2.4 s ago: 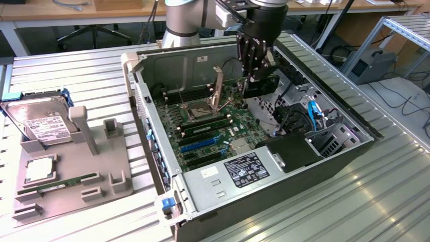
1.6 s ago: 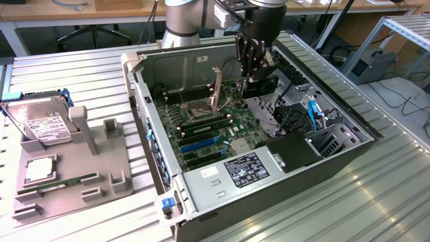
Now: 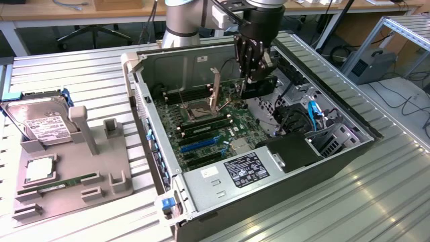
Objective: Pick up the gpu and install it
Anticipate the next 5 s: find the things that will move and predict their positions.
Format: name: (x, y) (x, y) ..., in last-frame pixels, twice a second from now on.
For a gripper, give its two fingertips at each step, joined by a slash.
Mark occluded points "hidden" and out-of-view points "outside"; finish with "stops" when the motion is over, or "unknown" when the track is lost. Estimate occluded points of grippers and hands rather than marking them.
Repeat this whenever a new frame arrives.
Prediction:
graphics card with metal bracket: (245, 89) (246, 90) (247, 91) (248, 92) (249, 93) (249, 94) (250, 95) stops
gripper: (244, 84)/(247, 88) (244, 85)/(248, 89) (245, 85)/(249, 90) (246, 86)/(249, 91) (246, 87)/(250, 92) (247, 88)/(251, 93) (248, 89)/(251, 94) stops

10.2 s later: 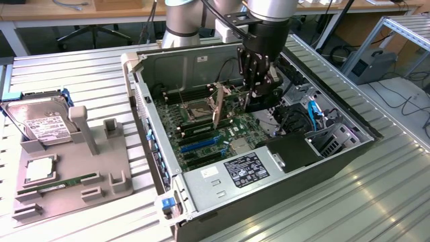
graphics card with metal bracket: (250, 102) (250, 103) (249, 103) (249, 104) (248, 104) (247, 105) (246, 106) (245, 106) stops

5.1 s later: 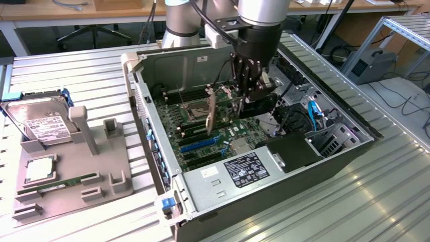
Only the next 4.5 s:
graphics card with metal bracket: (243, 108) (243, 109) (242, 109) (241, 110) (240, 110) (239, 111) (238, 111) (237, 112) (235, 113) (233, 113)
gripper: (242, 103)/(246, 108) (241, 103)/(245, 108) (241, 104)/(245, 109) (240, 104)/(244, 110) (239, 105)/(242, 110) (237, 105)/(241, 111) (236, 106)/(240, 111) (235, 106)/(239, 112) stops

